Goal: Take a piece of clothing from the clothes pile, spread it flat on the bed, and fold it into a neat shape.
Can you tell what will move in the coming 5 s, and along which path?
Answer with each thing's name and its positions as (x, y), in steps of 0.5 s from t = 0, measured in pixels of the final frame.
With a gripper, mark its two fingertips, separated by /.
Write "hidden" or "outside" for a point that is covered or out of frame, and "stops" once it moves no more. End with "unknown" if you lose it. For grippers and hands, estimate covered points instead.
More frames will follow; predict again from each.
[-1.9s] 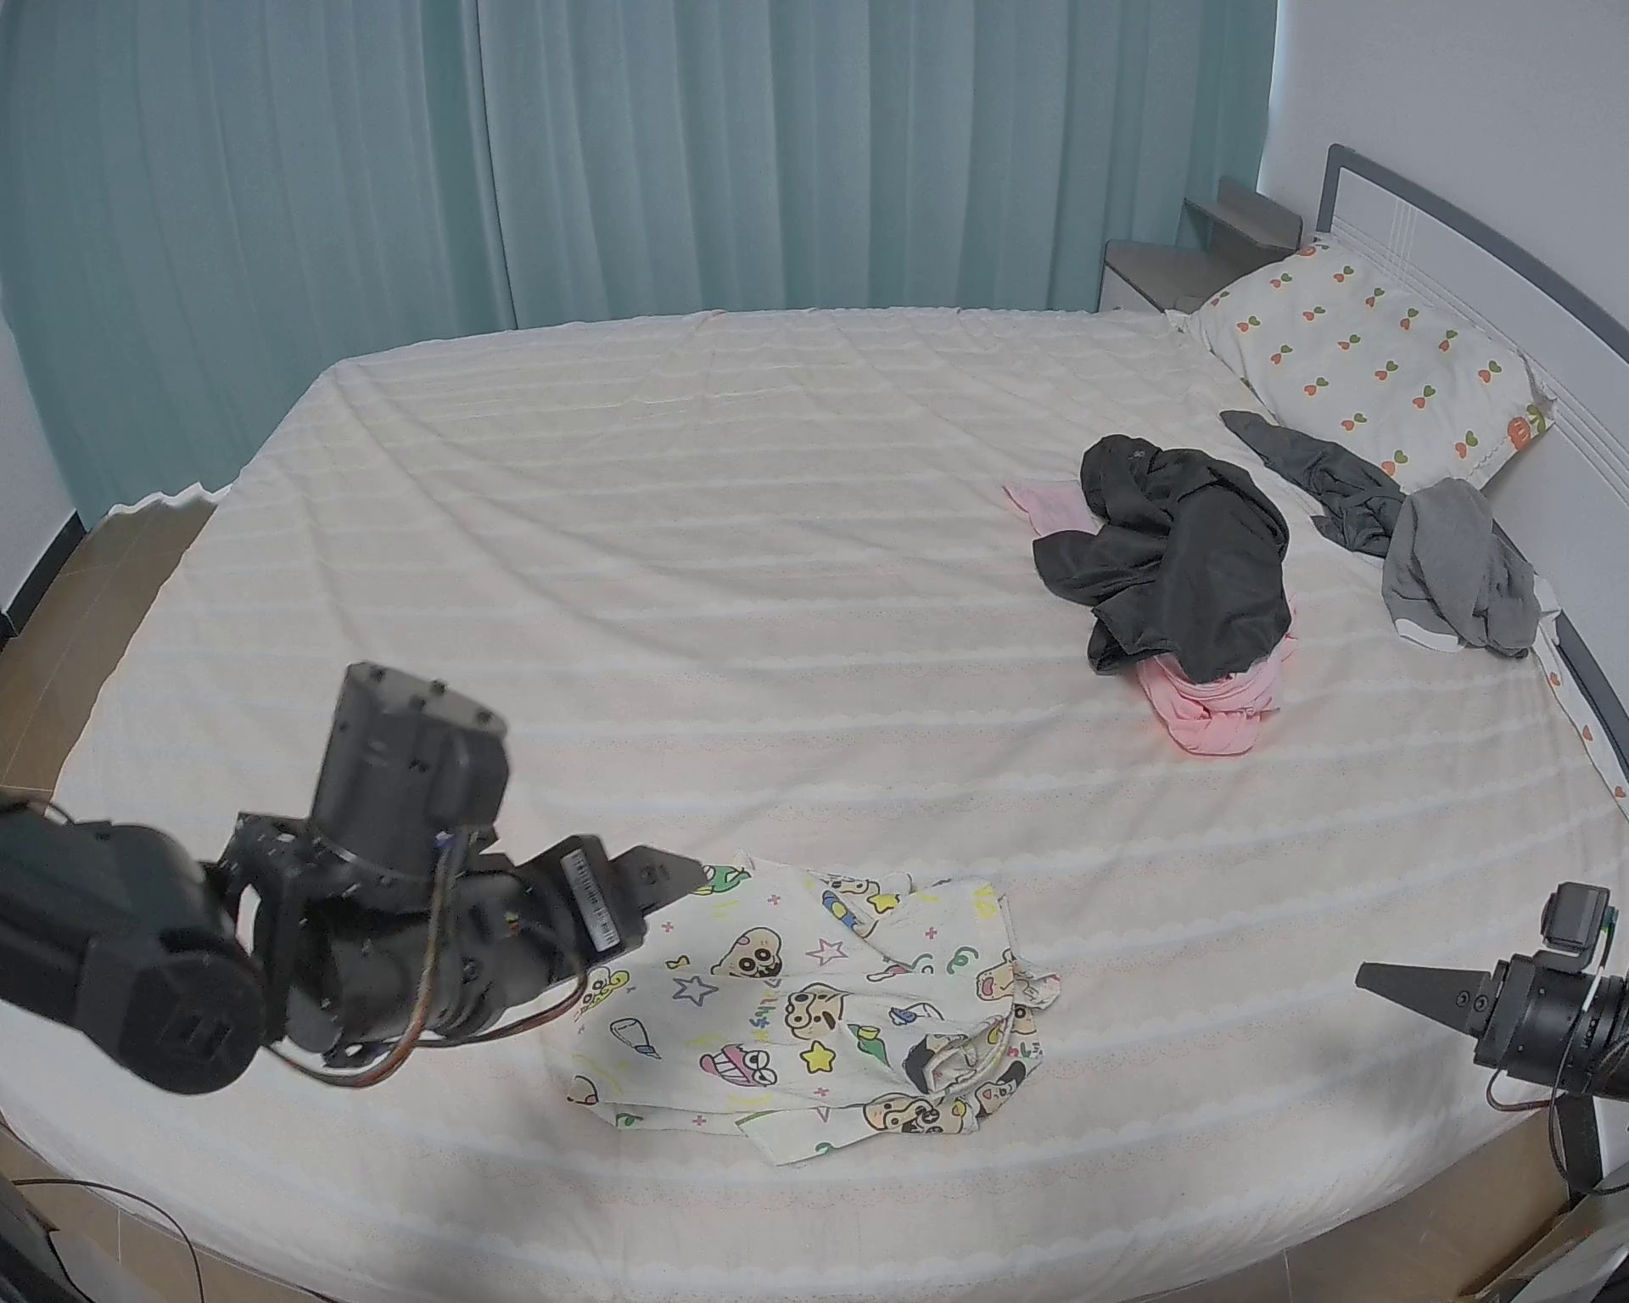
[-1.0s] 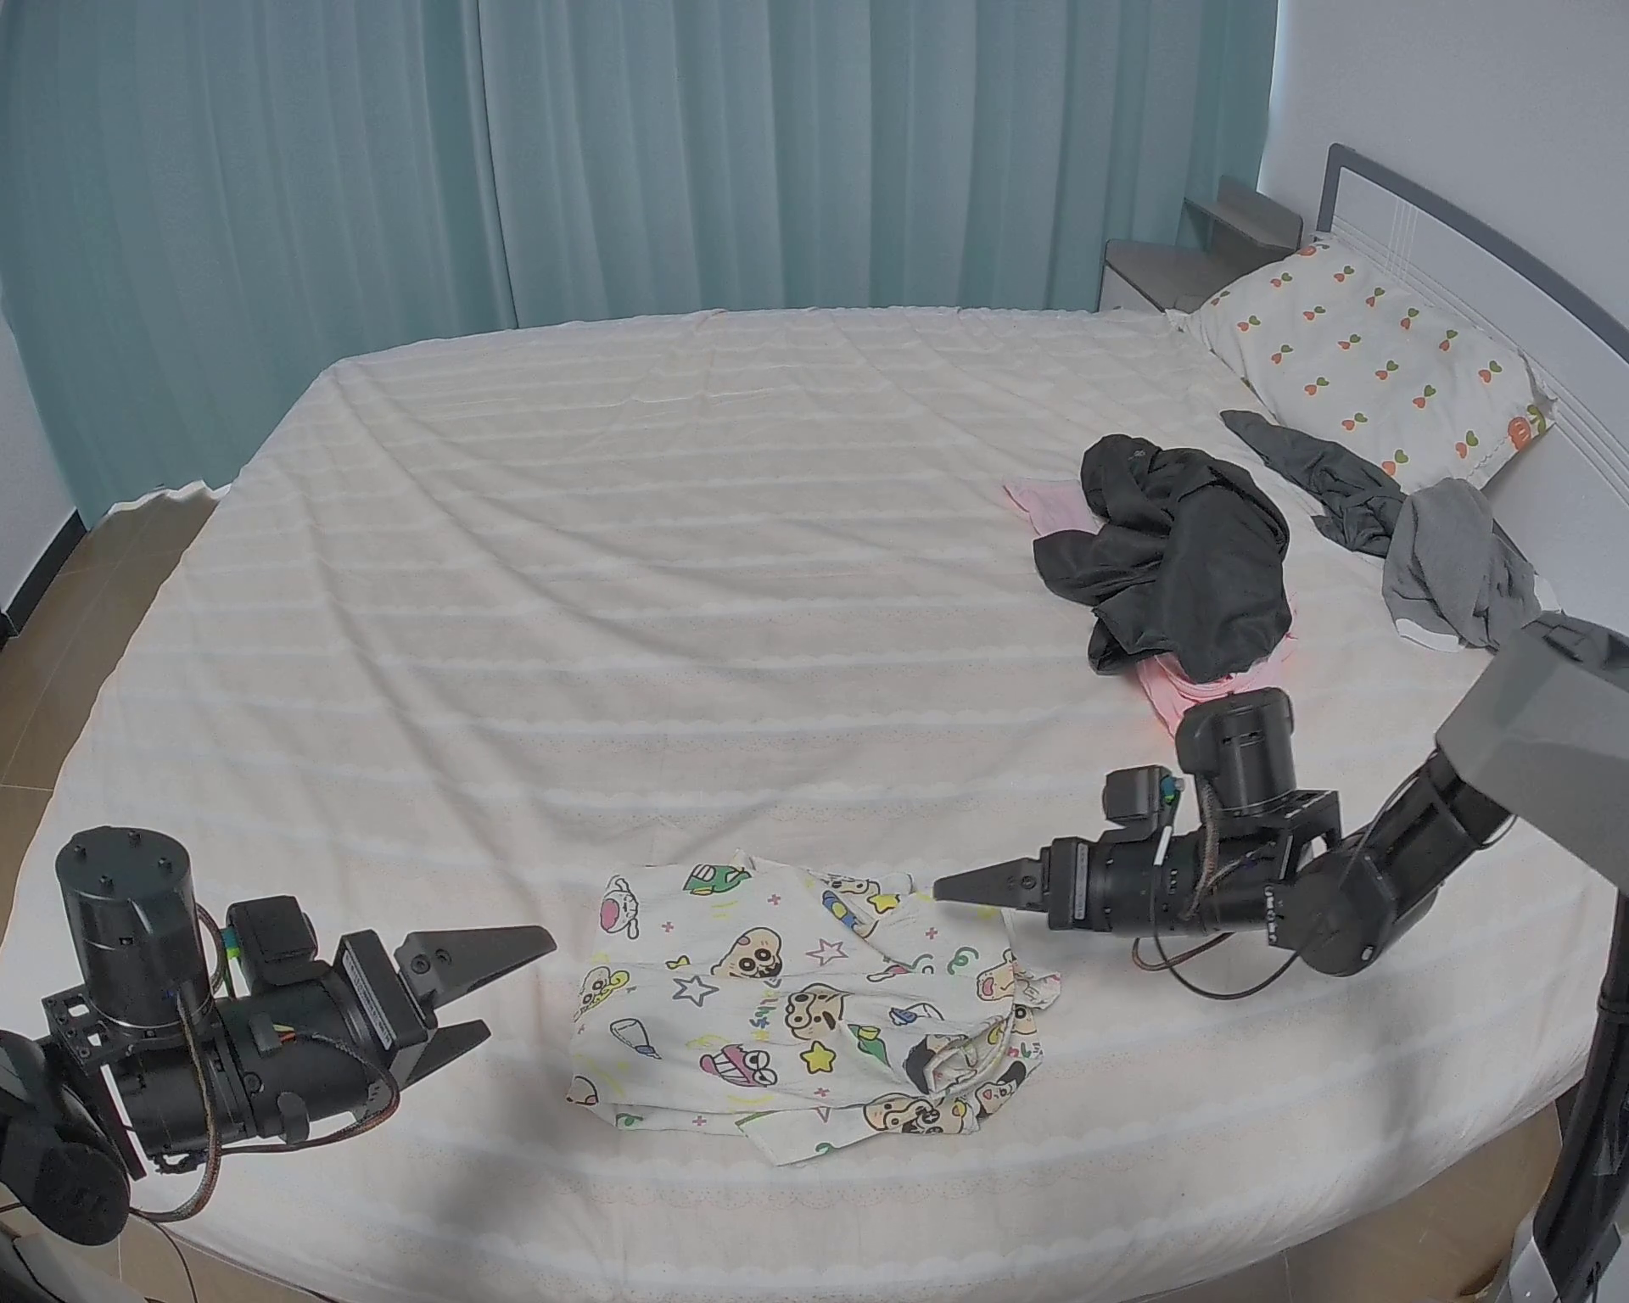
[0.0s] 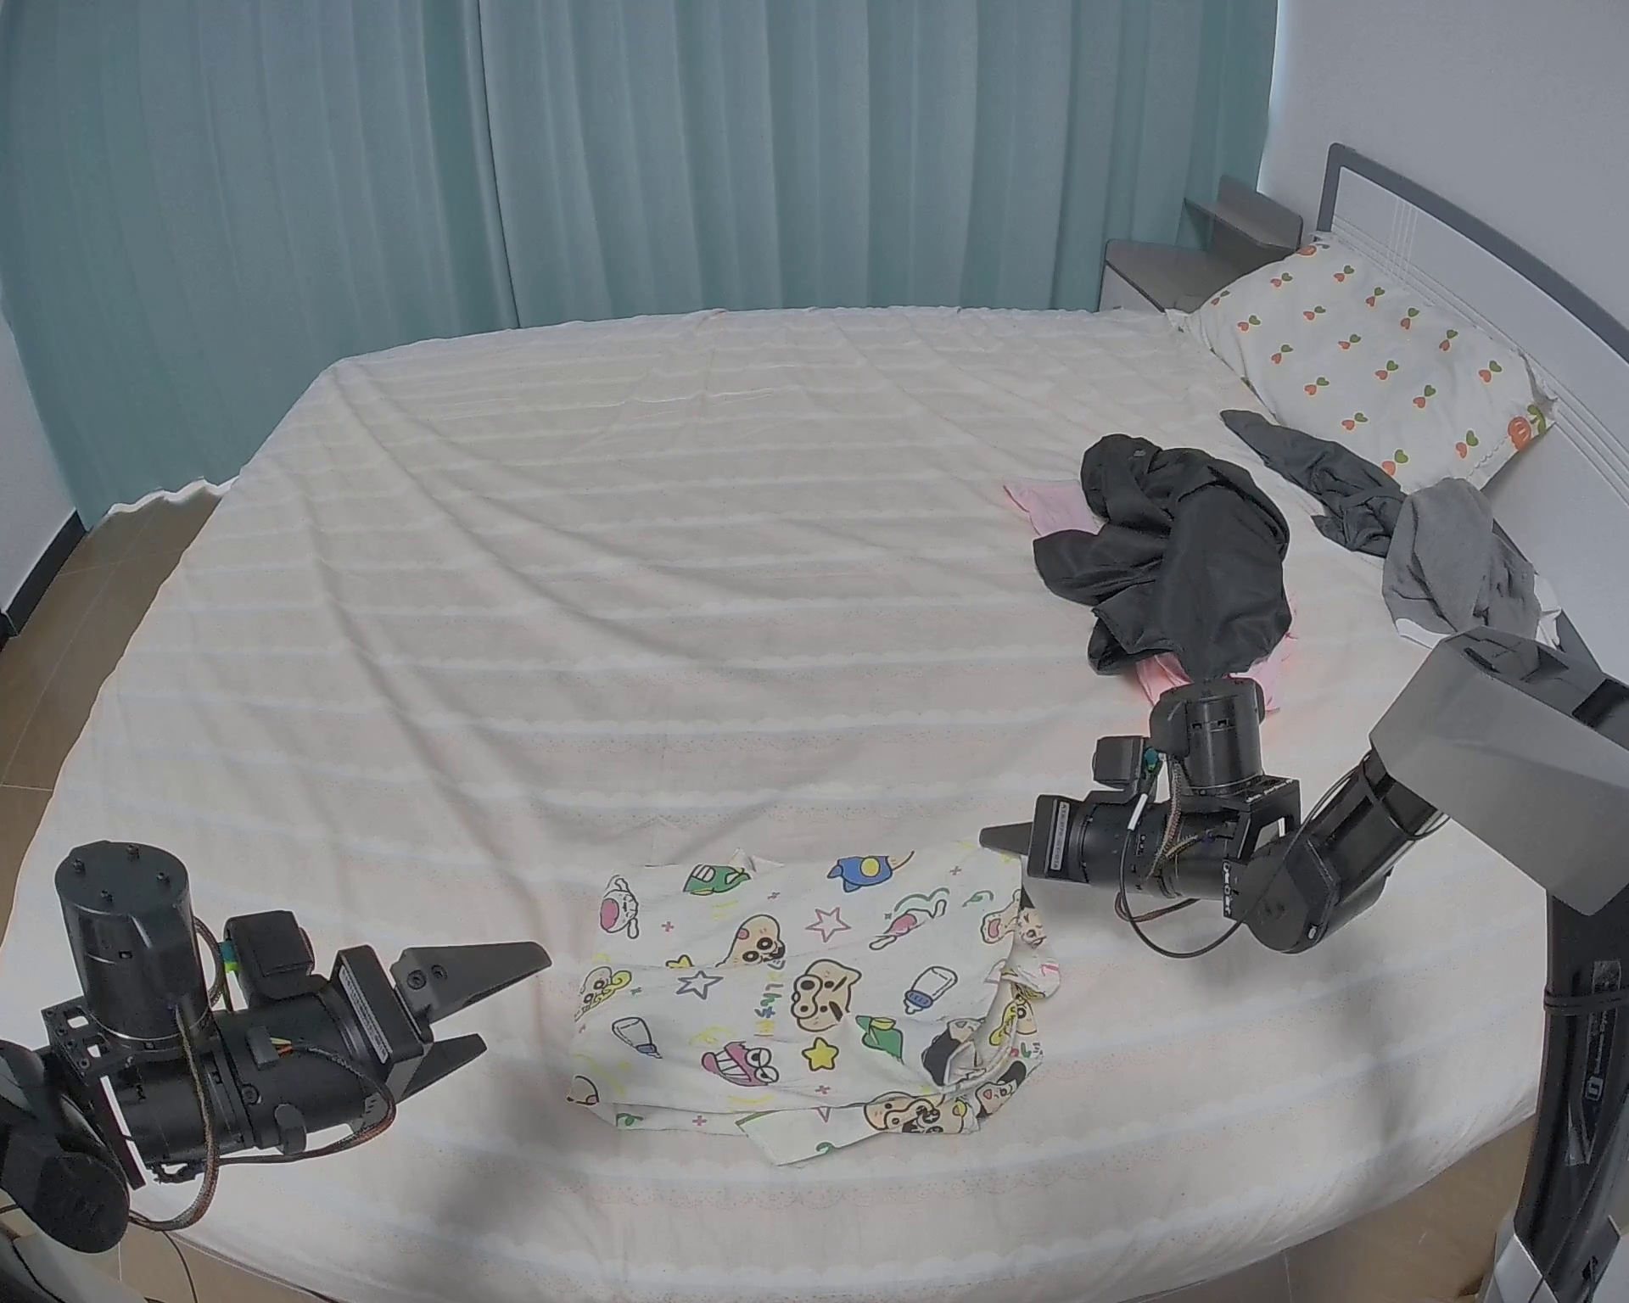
robot's left gripper: (480, 1043)/(540, 960) (479, 1045)/(540, 963) (480, 1045)/(540, 963) (480, 1047)/(541, 964) (480, 1045)/(541, 962) (481, 1046)/(542, 963) (481, 1047)/(542, 964) (481, 1047)/(542, 964) (481, 1048)/(543, 966) (485, 1051)/(549, 970) (522, 1050)/(610, 993)
robot's right gripper: (987, 836)/(991, 837) (1001, 817)/(1007, 819) (1004, 822)/(1084, 848) (960, 968)/(1048, 966) (914, 1022)/(1006, 1010) (953, 1036)/(958, 1035) (1006, 1076)/(1010, 1075) (1031, 1091)/(1036, 1090) (1056, 1109)/(1059, 1108) (1028, 1124)/(1117, 1104) (1047, 1004)/(1130, 1003)

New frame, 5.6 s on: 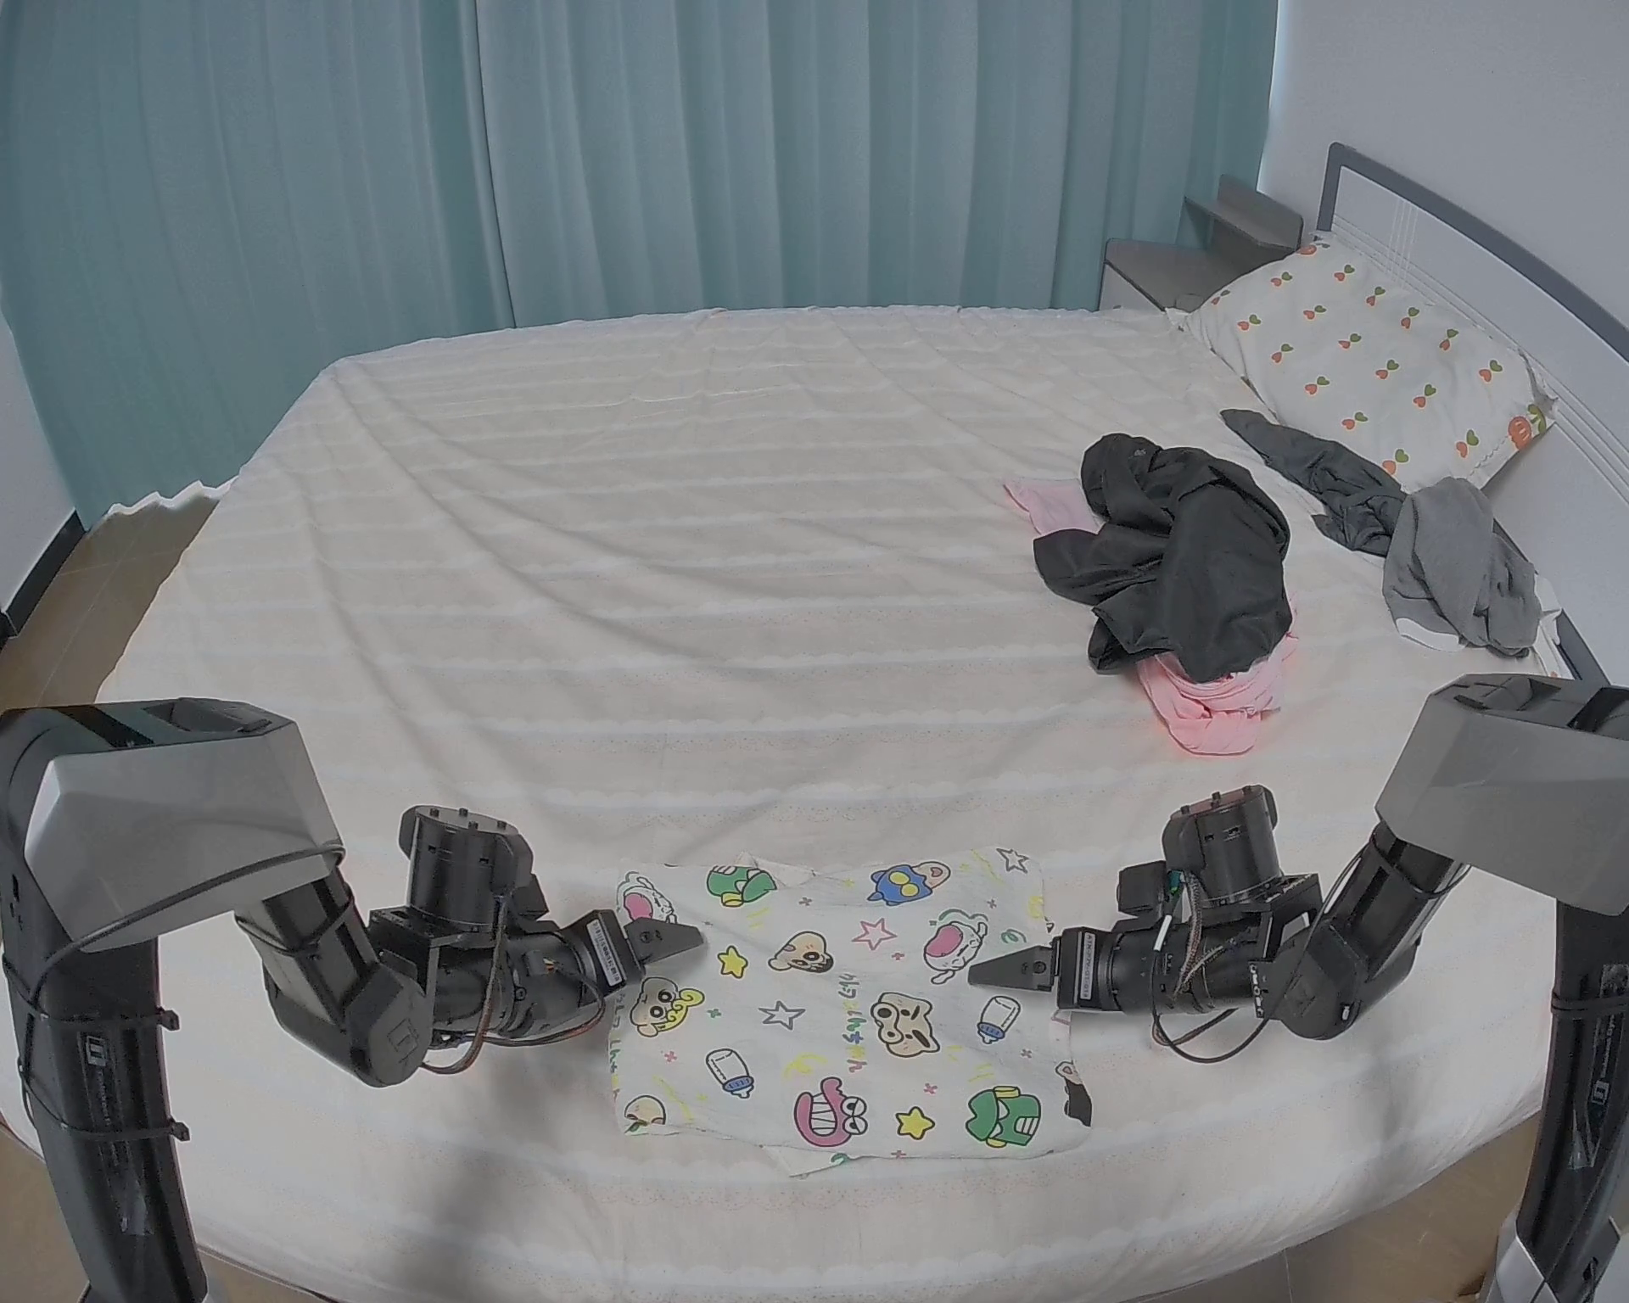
white cartoon-print garment: (845, 1008) (844, 1009) (843, 1010) (843, 1001) (853, 992) (871, 987) (888, 982) (899, 990) (888, 1000) (881, 1018) (873, 1026)
robot's left gripper: (606, 987)/(695, 940) (660, 1005)/(752, 963) (721, 996)/(729, 992) (718, 966)/(726, 961) (752, 948)/(761, 943) (773, 937)/(782, 932) (787, 934)/(797, 930) (796, 945)/(806, 941) (773, 954)/(783, 950) (759, 972)/(769, 968) (688, 1022)/(782, 983)
robot's right gripper: (974, 973)/(1060, 985) (910, 981)/(993, 1001) (924, 988)/(929, 990) (924, 960)/(929, 962) (946, 941)/(951, 944) (963, 933)/(968, 935) (980, 939)/(985, 941) (983, 938)/(988, 940) (977, 953)/(981, 956) (968, 975)/(972, 978) (946, 989)/(1006, 1010)

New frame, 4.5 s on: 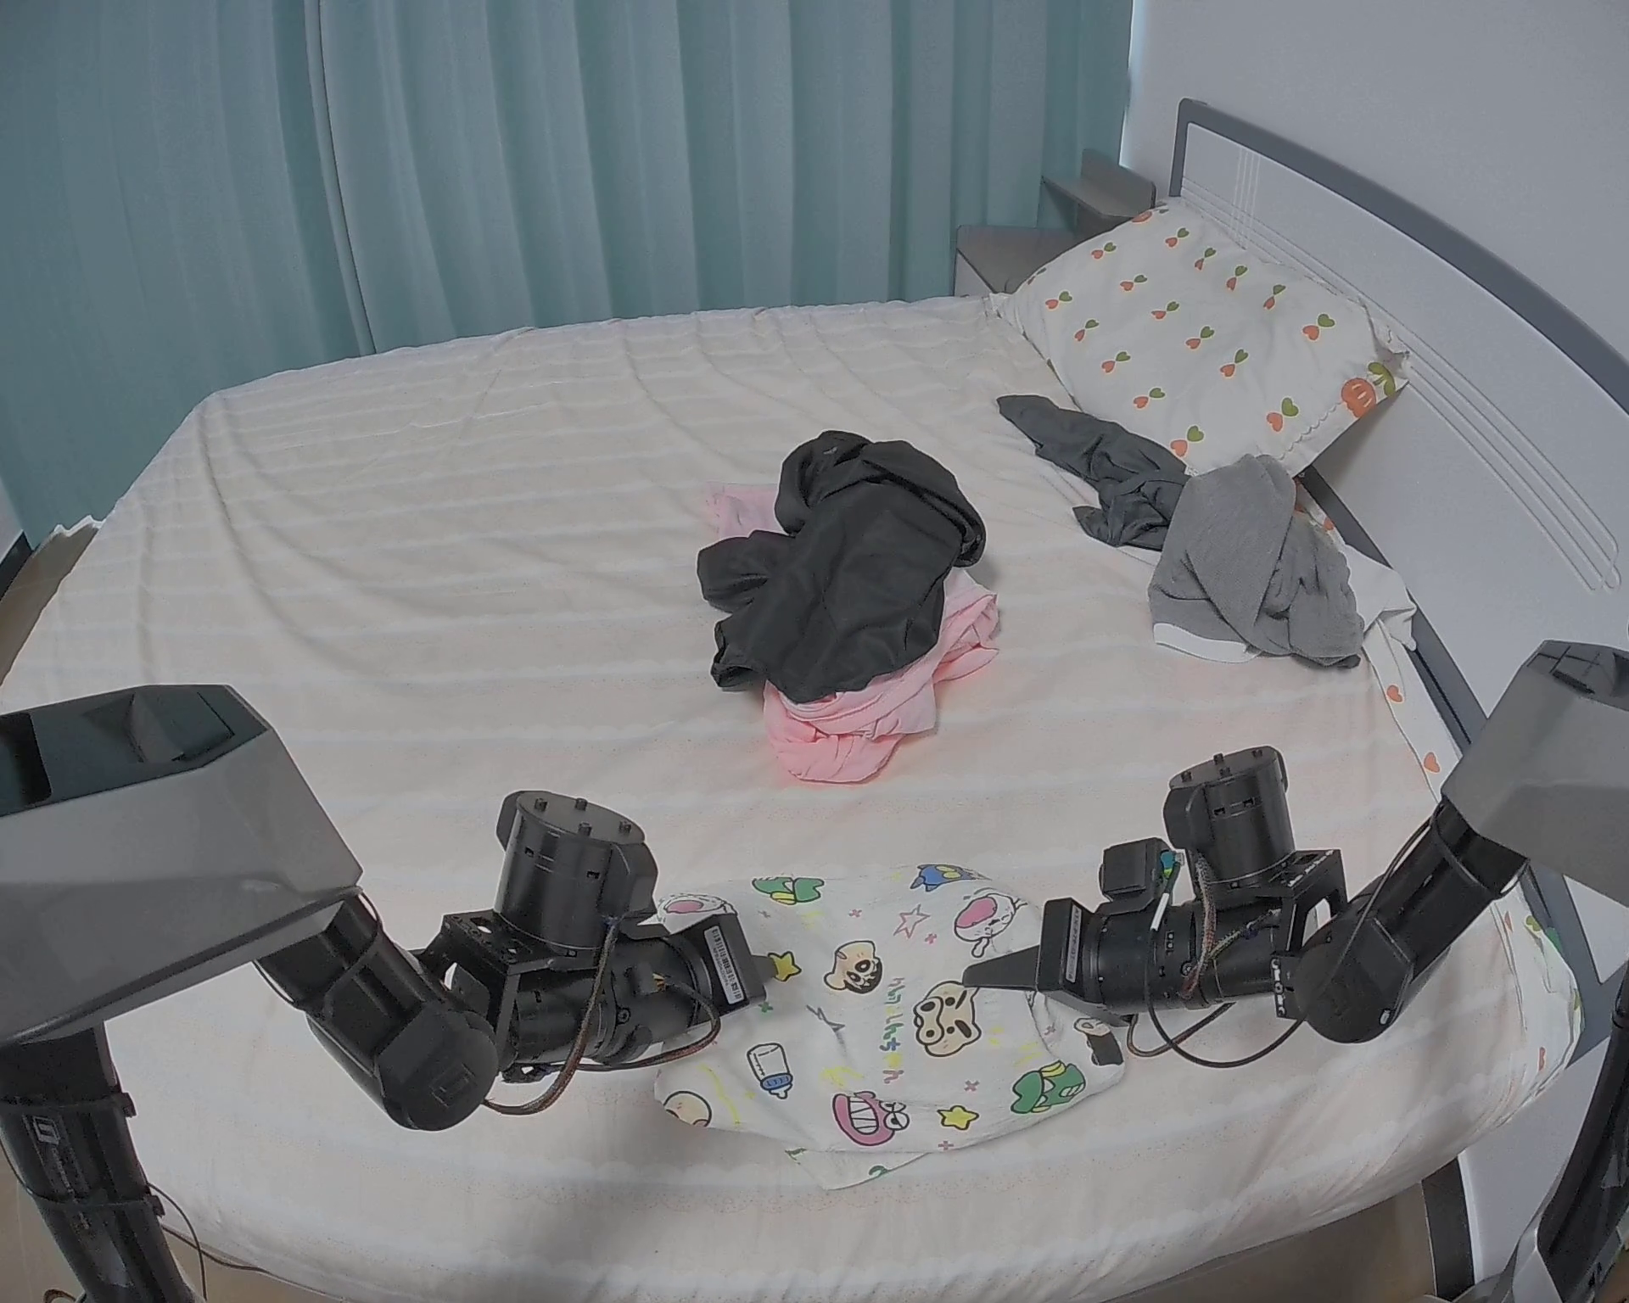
robot's left gripper: (759, 972)/(769, 968) (688, 1022)/(782, 983) (611, 1109)/(725, 1080) (576, 1150)/(690, 1125) (484, 1100)/(559, 1031) (400, 1085)/(431, 982) (391, 1080)/(410, 966) (387, 1075)/(404, 960) (377, 1073)/(388, 956) (369, 1069)/(375, 952) (369, 1069)/(375, 953)
robot's right gripper: (968, 975)/(972, 978) (946, 989)/(1006, 1010) (988, 1028)/(1079, 1045) (1043, 1030)/(1145, 1038) (1052, 862)/(1153, 882) (874, 914)/(979, 948) (932, 905)/(1030, 945) (1045, 676)/(1141, 743) (1331, 689)/(1411, 729) (1539, 896)/(1609, 877) (1525, 1085)/(1611, 1056)

